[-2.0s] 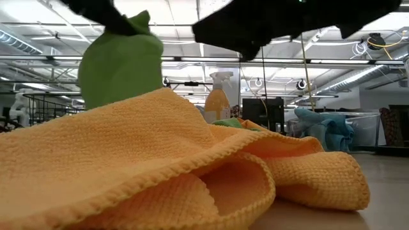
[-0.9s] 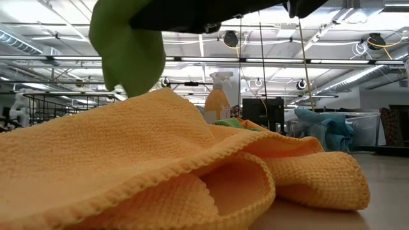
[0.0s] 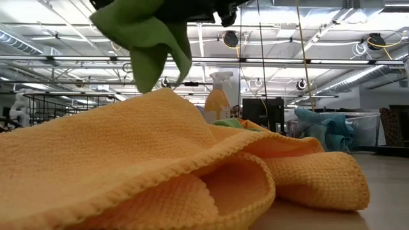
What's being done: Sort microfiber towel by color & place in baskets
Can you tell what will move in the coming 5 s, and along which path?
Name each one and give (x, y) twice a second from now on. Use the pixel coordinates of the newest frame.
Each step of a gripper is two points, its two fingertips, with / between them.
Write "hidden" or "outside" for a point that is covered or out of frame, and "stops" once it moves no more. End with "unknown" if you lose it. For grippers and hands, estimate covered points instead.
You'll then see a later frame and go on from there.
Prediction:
green microfiber towel: (144, 36) (154, 33) (159, 33) (160, 32) (140, 22) (110, 25) (97, 57) (100, 96) (101, 116) hidden hidden
robot's left gripper: (137, 5)/outside outside (151, 21)/(156, 22) (162, 31)/(162, 31) (139, 1)/(139, 0) (93, 31)/(93, 30) (95, 47)/(95, 47) (102, 93)/(103, 94) (103, 109)/(107, 112) (108, 83)/(116, 87) (131, 70)/(133, 69)
robot's right gripper: (161, 17)/(162, 17) (168, 14)/(169, 15) (168, 18)/(169, 18) (168, 18)/(169, 19) (181, 17)/(189, 28) (189, 13)/(196, 26) (192, 13)/(198, 25) (200, 25)/(204, 33) (197, 28)/(204, 36) (207, 41)/(213, 48) (208, 45)/(214, 50)

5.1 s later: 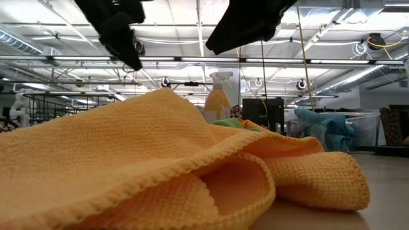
green microfiber towel: (230, 134) (231, 136) (231, 137) (230, 134) (225, 113) (195, 89) (149, 64) (117, 55) (103, 71) (96, 90) (95, 109)
robot's left gripper: (138, 69)/(140, 68) (187, 107)/(189, 109) (212, 143)/(215, 148) (217, 153)/(219, 156) (209, 125)/(210, 125) (166, 66)/(166, 66) (132, 34)/(133, 34) (107, 40)/(107, 40) (97, 55)/(98, 56) (94, 70)/(95, 71) (97, 92)/(98, 92)
robot's right gripper: (209, 47)/(214, 51) (240, 64)/(242, 66) (251, 66)/(252, 67) (258, 72)/(259, 72) (269, 75)/(270, 74) (267, 72)/(268, 72) (259, 66)/(261, 65) (257, 65)/(260, 64) (255, 62)/(258, 60) (242, 53)/(245, 52) (242, 54)/(245, 53)

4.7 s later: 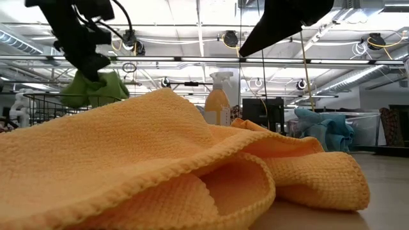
green microfiber towel: (94, 98) (96, 117) hidden hidden hidden hidden hidden hidden hidden hidden hidden
orange microfiber towel: (248, 137) (248, 137) (248, 137) (248, 137) (248, 137) (248, 137) (248, 137) (248, 137) hidden (246, 131) (225, 97)
robot's left gripper: (94, 79)/(95, 80) (100, 100)/(101, 101) (96, 103)/(100, 107) (98, 99)/(105, 103) (126, 73)/(129, 68) (143, 62)/(142, 54) (148, 73)/(148, 66) (152, 73)/(152, 66) (152, 73)/(151, 66) (151, 74)/(151, 67) (151, 70)/(150, 63)
robot's right gripper: (241, 54)/(245, 52) (242, 54)/(245, 53) (242, 54)/(245, 53) (243, 55)/(246, 53) (232, 77)/(240, 72) (237, 112)/(248, 106) (240, 121)/(256, 115) (238, 139)/(253, 133) (245, 151)/(254, 146) (249, 146)/(249, 146) (215, 101)/(215, 101)

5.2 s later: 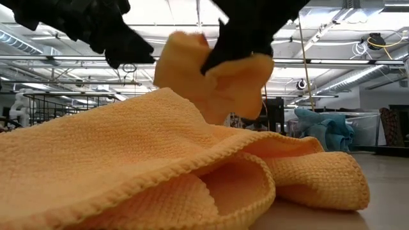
orange microfiber towel: (212, 79) (210, 32) (209, 29) (209, 26) (207, 26) (202, 33) (202, 43) (202, 47) (202, 50) (202, 51) (229, 46)
robot's left gripper: (154, 60)/(153, 51) (157, 3)/outside outside outside outside (213, 3)/outside (208, 15)/(207, 14) (211, 33)/(210, 33) (209, 37)/(208, 37) (209, 37)/(208, 36) (210, 34)/(208, 28)
robot's right gripper: (205, 75)/(205, 75) (205, 13)/(205, 13) outside outside outside outside outside/(232, 13) outside (199, 3)/(210, 22) (206, 22)/(209, 31) (230, 17)/(230, 18)

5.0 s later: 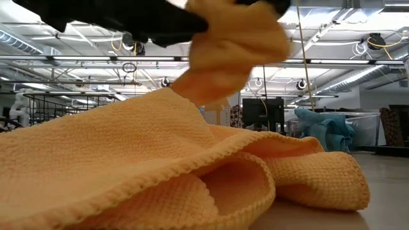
robot's left gripper: (210, 34)/(208, 28) (201, 7)/outside (190, 48)/(179, 34) (190, 48)/(179, 34) (189, 52)/(179, 34) (187, 49)/(178, 25) (187, 50)/(178, 25) (187, 49)/(179, 24) (189, 53)/(182, 27) (192, 81)/(185, 59) (170, 86)/(152, 54)
robot's right gripper: (230, 17)/(230, 18) outside outside outside outside outside outside outside outside outside outside

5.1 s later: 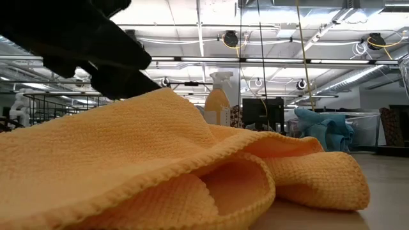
orange microfiber towel: (167, 169) (172, 174) (176, 170) (181, 159) (196, 152) (225, 117) hidden hidden hidden hidden hidden
robot's left gripper: (170, 96)/(152, 66) (193, 144)/(189, 136) (193, 155)/(192, 155) (195, 156)/(195, 156) (207, 132)/(208, 132) (219, 106)/(219, 105) outside outside outside outside outside

